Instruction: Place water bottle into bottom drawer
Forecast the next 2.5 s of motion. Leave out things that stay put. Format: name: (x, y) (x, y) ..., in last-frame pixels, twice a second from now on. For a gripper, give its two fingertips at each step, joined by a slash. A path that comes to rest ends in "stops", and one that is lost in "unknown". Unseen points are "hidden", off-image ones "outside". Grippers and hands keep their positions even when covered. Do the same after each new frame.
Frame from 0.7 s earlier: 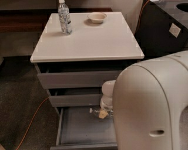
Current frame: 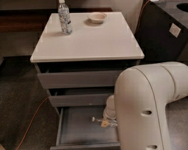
clear plastic water bottle: (106, 122) (106, 126) (107, 128) (107, 130) stops
robot gripper: (104, 127)/(106, 121) (104, 130)/(107, 125) (105, 133)/(107, 127) (105, 134)/(107, 129) (104, 135)/(106, 129) (103, 134)/(106, 129)

